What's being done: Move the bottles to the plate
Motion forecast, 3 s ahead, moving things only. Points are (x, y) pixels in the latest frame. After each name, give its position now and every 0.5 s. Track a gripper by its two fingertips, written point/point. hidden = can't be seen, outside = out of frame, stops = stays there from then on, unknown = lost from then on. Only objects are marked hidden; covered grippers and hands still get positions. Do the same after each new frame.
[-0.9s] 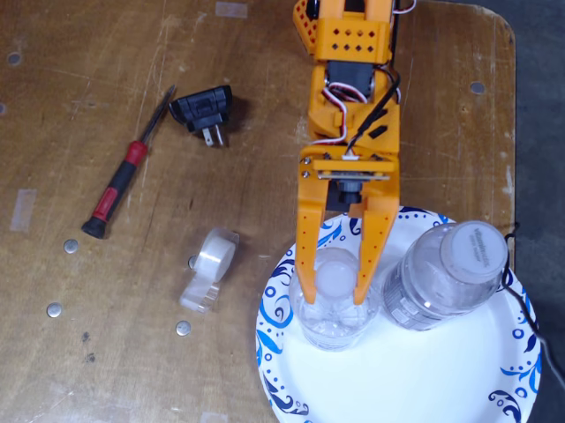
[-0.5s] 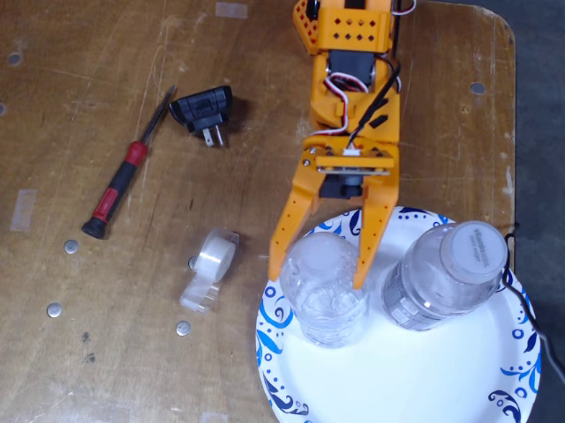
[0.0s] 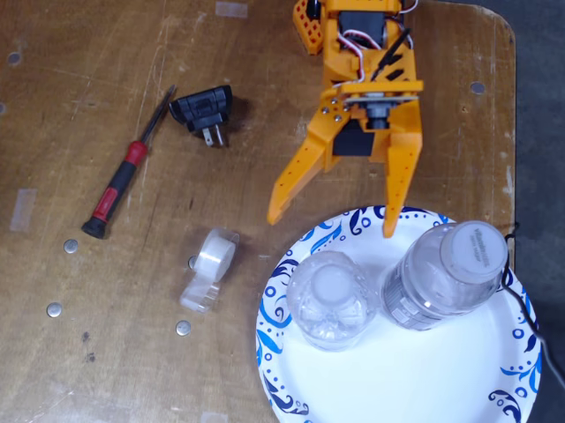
clear water bottle: (331, 300) (350, 299) stops
gripper: (380, 238)/(309, 250) (317, 181)/(303, 182) (315, 161)/(315, 161) (313, 142)/(313, 142) (311, 162)/(311, 162) (311, 165)/(310, 165) (287, 160)/(287, 160)

